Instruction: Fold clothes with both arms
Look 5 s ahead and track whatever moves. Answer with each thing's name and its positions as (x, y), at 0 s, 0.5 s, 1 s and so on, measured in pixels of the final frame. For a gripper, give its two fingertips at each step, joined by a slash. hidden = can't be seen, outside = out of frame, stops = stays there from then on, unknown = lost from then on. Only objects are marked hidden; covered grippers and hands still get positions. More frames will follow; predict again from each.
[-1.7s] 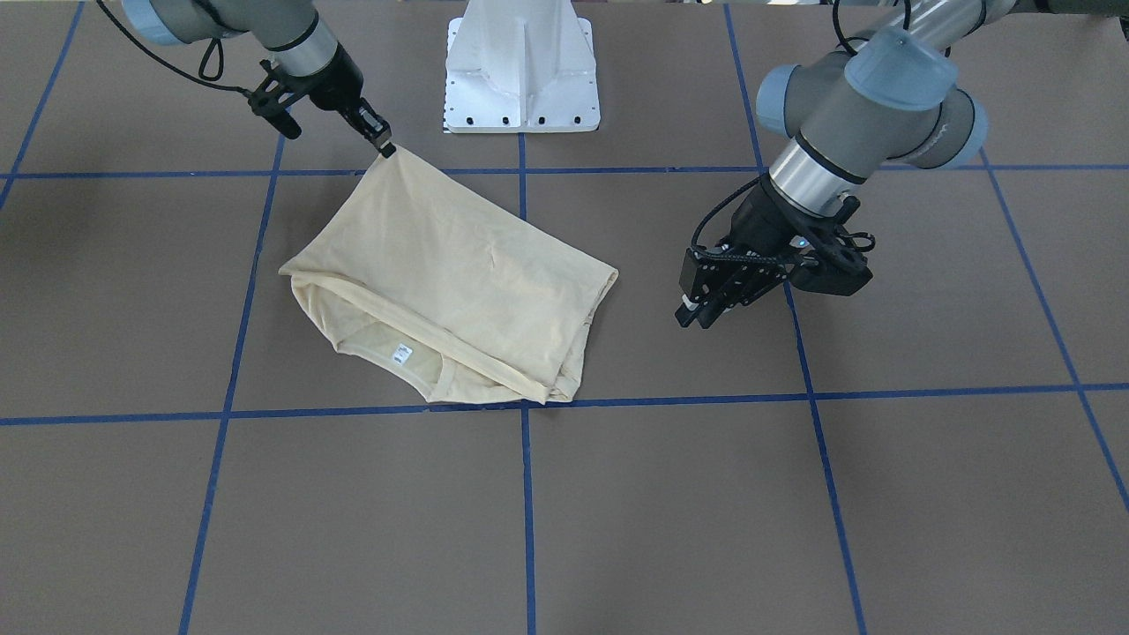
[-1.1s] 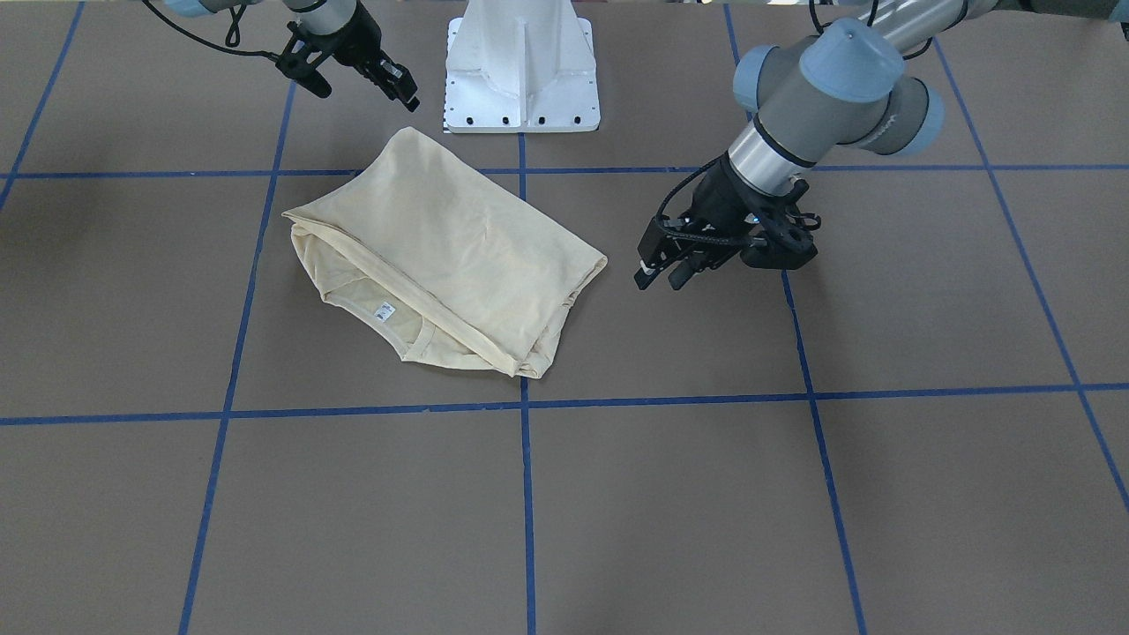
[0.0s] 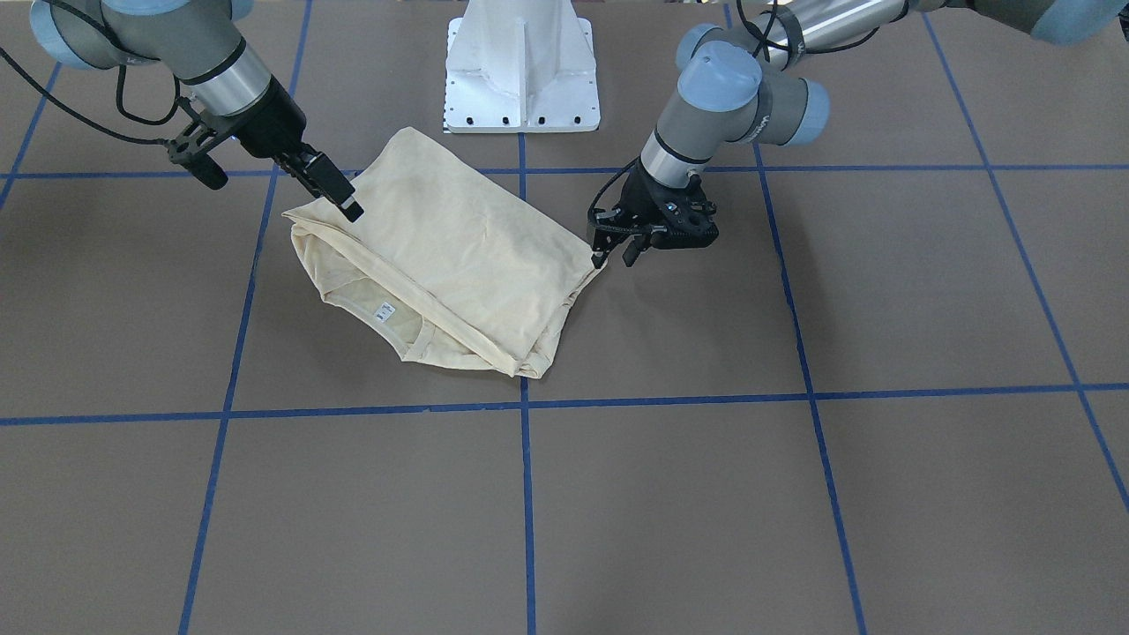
cream T-shirt: (443, 263) (443, 263) (443, 263) (443, 263) (443, 263) (443, 263) (448, 266) (484, 286) (513, 309) (534, 337) (538, 342)
robot's left gripper: (625, 264)/(596, 266) (624, 270)/(599, 271) (612, 262)/(589, 263) (612, 264)/(590, 265) (614, 266)/(592, 268) (611, 268)/(597, 269) (609, 274)/(609, 274) (645, 321)/(645, 321) (657, 430)/(657, 430) (699, 489)/(670, 489) (731, 450)/(699, 448)
robot's right gripper: (357, 218)/(323, 196) (350, 233)/(315, 211) (348, 239)/(313, 216) (347, 244)/(312, 221) (346, 247)/(311, 224) (345, 249)/(310, 225) (346, 251)/(311, 227) (348, 252)/(313, 228) (359, 256)/(323, 234) (396, 263)/(359, 244) (460, 240)/(424, 226)

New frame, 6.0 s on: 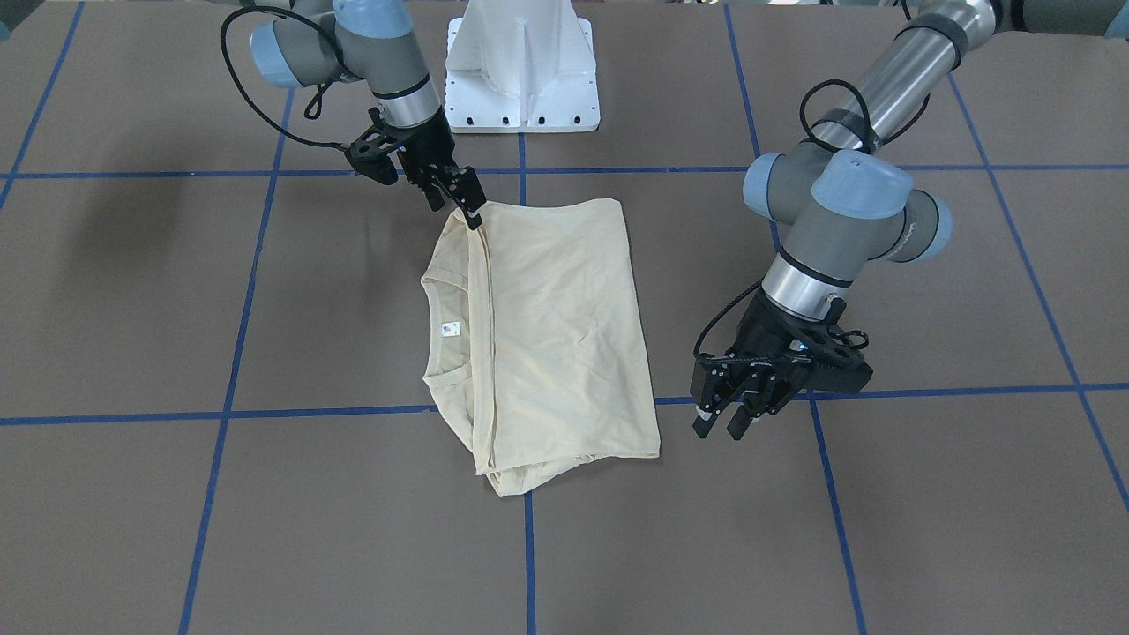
cream T-shirt: (538, 342) (538, 342) (538, 340) (537, 337) (534, 332) (529, 321) (527, 315) stops
robot's left gripper: (730, 437)/(698, 434) (730, 436)/(697, 434) (730, 436)/(697, 434) (726, 433)/(694, 431) (694, 353)/(667, 351) (654, 241)/(636, 242) (621, 188)/(604, 191) (612, 173)/(594, 177) (606, 174)/(590, 178) stops
robot's right gripper: (475, 227)/(440, 210) (477, 222)/(445, 207) (473, 219)/(457, 211) (466, 210)/(465, 210) (458, 195)/(457, 195) (450, 178)/(449, 178) stops

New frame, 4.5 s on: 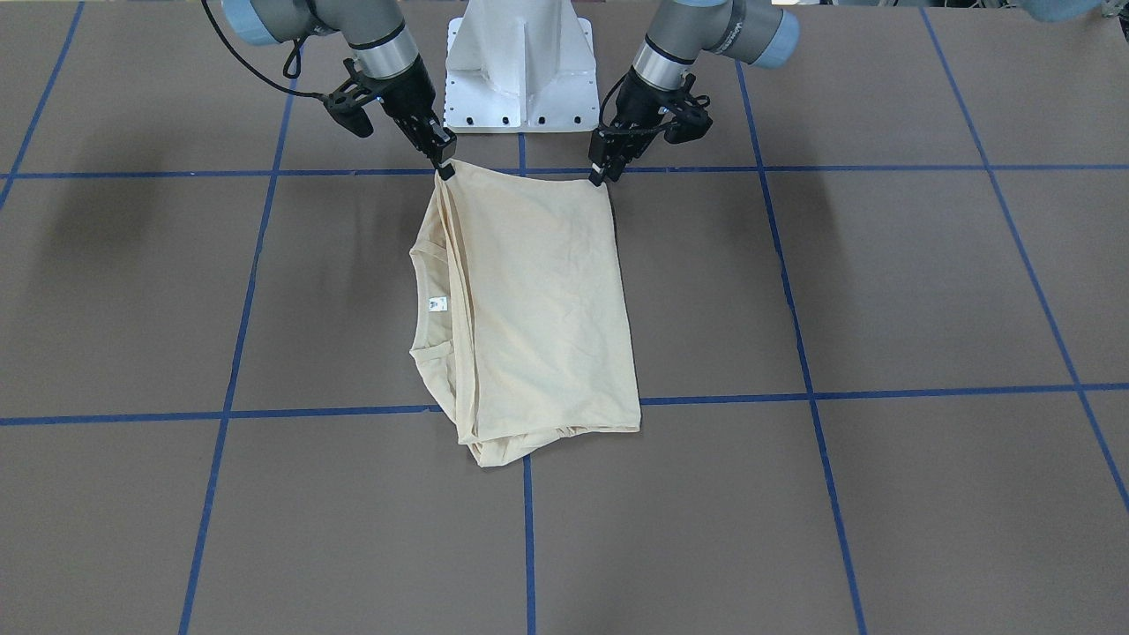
cream T-shirt: (526, 312) (526, 312) (526, 312) (526, 311) (526, 311) (524, 305) (521, 299) (521, 304) (522, 317) (523, 331) (524, 337)
robot's left gripper: (610, 181)/(593, 185) (607, 182)/(593, 186) (604, 184)/(591, 187) (604, 188)/(594, 190) (596, 185)/(595, 185) (580, 133)/(579, 134) (588, 147)/(587, 147) (596, 243)/(595, 243) (615, 322)/(614, 322) (631, 365)/(629, 366) (678, 424)/(660, 431)
robot's right gripper: (448, 177)/(447, 177) (448, 177)/(447, 177) (448, 178)/(447, 177) (448, 178)/(447, 177) (449, 175)/(448, 175) (433, 140)/(432, 139) (434, 185)/(433, 184) (445, 283)/(444, 282) (447, 343)/(447, 342) (448, 379)/(446, 374) (437, 451)/(420, 425)

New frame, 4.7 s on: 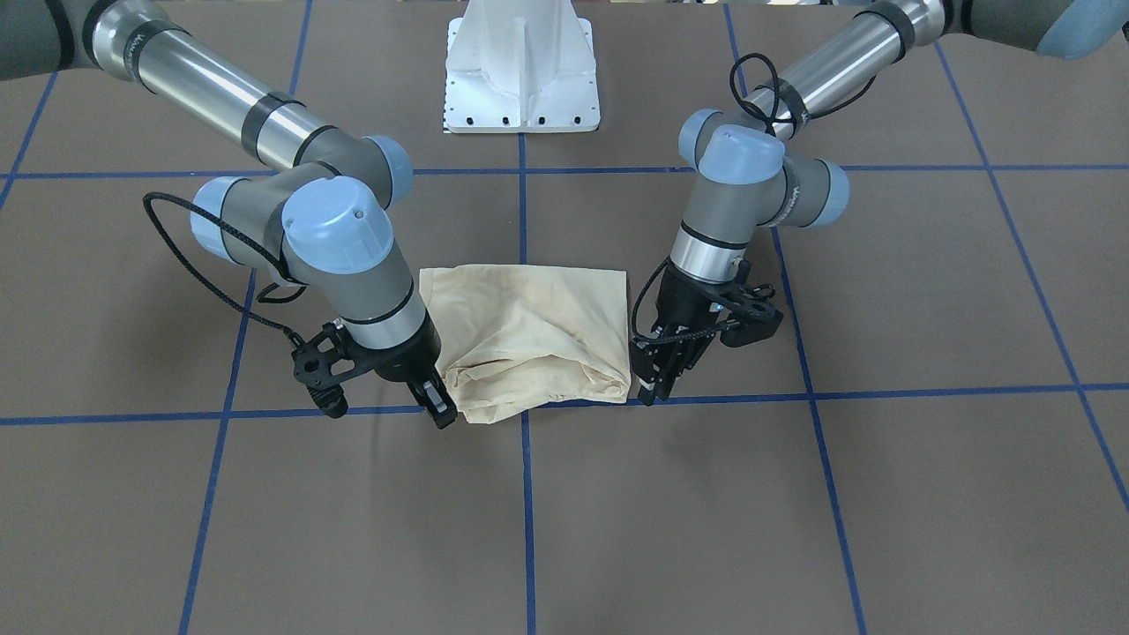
robot's left gripper: (652, 397)/(646, 399) (682, 427)/(663, 433) (740, 394)/(718, 392) (973, 355)/(945, 345) outside outside outside outside outside stops
robot's right gripper: (446, 418)/(435, 402) (439, 459)/(409, 416) (308, 439)/(261, 402) (24, 411)/outside outside outside outside outside outside outside outside

